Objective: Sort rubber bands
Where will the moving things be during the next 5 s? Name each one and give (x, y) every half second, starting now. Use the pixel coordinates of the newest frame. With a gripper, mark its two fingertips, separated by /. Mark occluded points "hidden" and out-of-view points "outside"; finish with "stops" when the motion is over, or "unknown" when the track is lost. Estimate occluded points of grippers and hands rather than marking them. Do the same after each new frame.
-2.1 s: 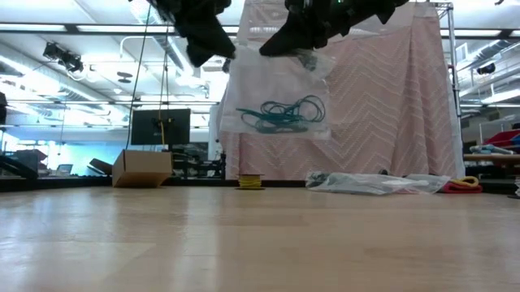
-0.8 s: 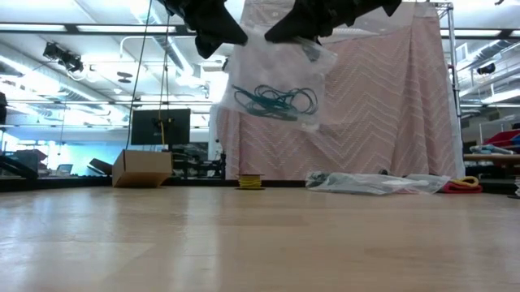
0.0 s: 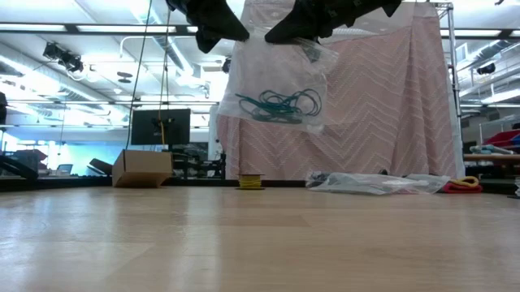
clear plastic bag of green rubber bands: (275, 81) (277, 77) (281, 75) (282, 76) (275, 79) (259, 73) (232, 63) (245, 95) (308, 156) (339, 168) (338, 176)
robot's left gripper: (248, 39)/(248, 37) (247, 39)/(247, 39) (256, 27)/(256, 27) (261, 30)/(261, 30) (255, 36)/(255, 36) (236, 26)/(236, 26) (211, 7)/(211, 7) (197, 16)/(196, 10) (189, 24)/(187, 14) (181, 34)/(180, 25) outside
robot's right gripper: (267, 41)/(267, 41) (261, 20)/(260, 24) (259, 18)/(259, 28) (259, 23)/(259, 24) (262, 32)/(262, 32) (264, 36)/(264, 36) (266, 41)/(266, 42) (279, 72)/(279, 73) (335, 124)/(336, 124) (369, 136)/(374, 136) (329, 50)/(334, 58)

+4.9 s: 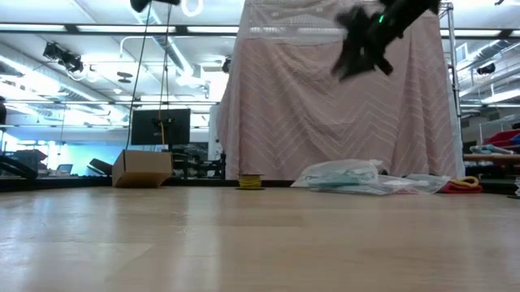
robot's left gripper: (181, 6)/outside outside (141, 27)/(141, 14) (140, 63)/(140, 53) (147, 93)/(147, 83) (147, 91)/(147, 81) (147, 94)/(146, 87) stops
robot's right gripper: (332, 78)/(339, 83) outside (401, 7)/(399, 20) (404, 37)/(402, 49) (396, 70)/(395, 81) (399, 66)/(397, 75) (403, 74)/(401, 80) stops

